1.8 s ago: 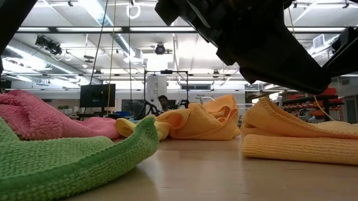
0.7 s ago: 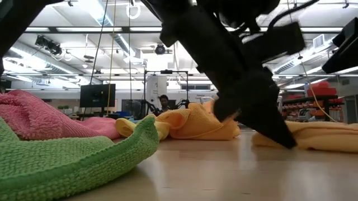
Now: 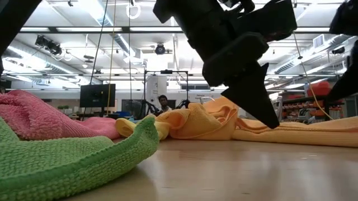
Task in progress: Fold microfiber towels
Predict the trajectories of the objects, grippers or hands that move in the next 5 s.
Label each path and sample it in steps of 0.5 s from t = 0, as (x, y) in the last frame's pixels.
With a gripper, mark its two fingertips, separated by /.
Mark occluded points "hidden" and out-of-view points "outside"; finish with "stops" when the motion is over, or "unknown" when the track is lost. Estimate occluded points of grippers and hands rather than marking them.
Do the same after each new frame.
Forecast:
folded orange microfiber towel: (302, 132) (305, 132) (317, 140) (317, 140) (317, 142) (313, 142) stops
robot's left gripper: (274, 125)/(275, 126) (253, 139)/(253, 140) (249, 125)/(249, 126) (306, 90)/(306, 90) (296, 133)/(296, 134) (286, 139)/(287, 140) (287, 140)/(288, 141) (309, 123)/(309, 125) outside outside outside
robot's right gripper: (329, 101)/(329, 100) (351, 139)/(351, 136) outside outside/(344, 73) outside/(349, 63) outside/(357, 159) outside/(343, 70) outside/(354, 68) outside/(357, 50) outside/(354, 56) outside/(354, 53)

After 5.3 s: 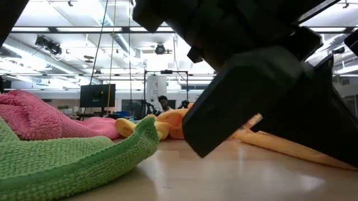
folded orange microfiber towel: (313, 140) (308, 154) (305, 154) (310, 131) (307, 134) (297, 141) (287, 148) (293, 154) (335, 155) hidden (353, 156)
robot's left gripper: outside outside outside outside outside outside outside (341, 88)/outside outside outside outside
robot's right gripper: outside/(355, 51) (352, 71)/(316, 82) outside/(326, 20) outside outside outside outside outside outside stops

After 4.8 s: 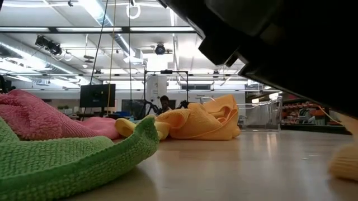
folded orange microfiber towel: (355, 157) (350, 153) (348, 156) (348, 159) hidden hidden hidden hidden hidden (337, 136) (337, 142)
robot's left gripper: outside outside outside outside outside outside outside outside (303, 102)/(313, 110) outside (352, 116)/outside
robot's right gripper: outside outside outside outside outside outside (357, 113)/(344, 114) outside/(306, 113) outside/(314, 138) outside/(316, 136) outside/(316, 135)

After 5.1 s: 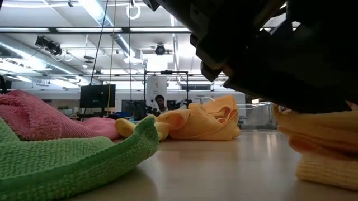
folded orange microfiber towel: (337, 143) (337, 151) (337, 151) (337, 151) (343, 148) (346, 137) (346, 143) hidden (337, 138) (335, 133) (331, 133)
robot's left gripper: (352, 124)/outside (354, 135)/outside outside outside outside outside outside outside (329, 64)/(342, 84) (298, 70)/(300, 88) (279, 67)/(279, 80)
robot's right gripper: outside/(317, 135) (345, 24)/(293, 47) outside/(347, 25) outside/(342, 118) outside/(353, 154) outside/(345, 101) outside/(333, 50) outside/(327, 62) outside/(324, 56) outside/(340, 60) outside/(316, 115)

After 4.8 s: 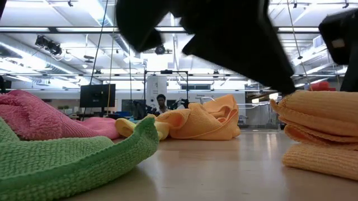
folded orange microfiber towel: (335, 133) (326, 133) (317, 133) (310, 132) (310, 133) (309, 132) (308, 121) (311, 84) (311, 59) (313, 42) (310, 22)
robot's left gripper: (291, 73)/(293, 89) (269, 70)/(267, 84) (275, 87)/(275, 109) (295, 97)/(285, 140) (288, 119)/(271, 158) (281, 135)/(272, 156) (284, 136)/(285, 139) (299, 75)/(300, 74) (309, 23)/(311, 21) outside outside
robot's right gripper: outside/(341, 102) (350, 149)/(292, 119) outside/(304, 74) outside/(339, 49) outside/(346, 40) outside/(336, 25) outside/(345, 52) outside/(325, 50) (337, 65)/(295, 55) (331, 61)/(307, 58) (332, 37)/(322, 40)

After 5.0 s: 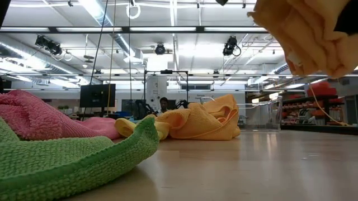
folded orange microfiber towel: (310, 22) (308, 40) (308, 47) (305, 35) (306, 35) (308, 37) (281, 67) (243, 67) (222, 73) (226, 76) (230, 80)
robot's left gripper: outside (293, 11)/outside (300, 8)/outside (287, 39)/(316, 19) (299, 28)/(313, 15) (299, 31)/(301, 29) (265, 68)/(266, 67) (233, 68)/(234, 68) (215, 73)/(216, 73) (217, 67)/(217, 66) (220, 80)/(220, 79)
robot's right gripper: (332, 37)/(322, 40) (322, 58)/(316, 62) (319, 66)/(315, 69) (314, 44)/(311, 48) (331, 39)/(326, 44) (354, 43)/(335, 52) (331, 41)/(318, 49) (304, 46)/(299, 45) (294, 38)/(290, 38) (284, 39)/(283, 40) (283, 38)/(283, 40)

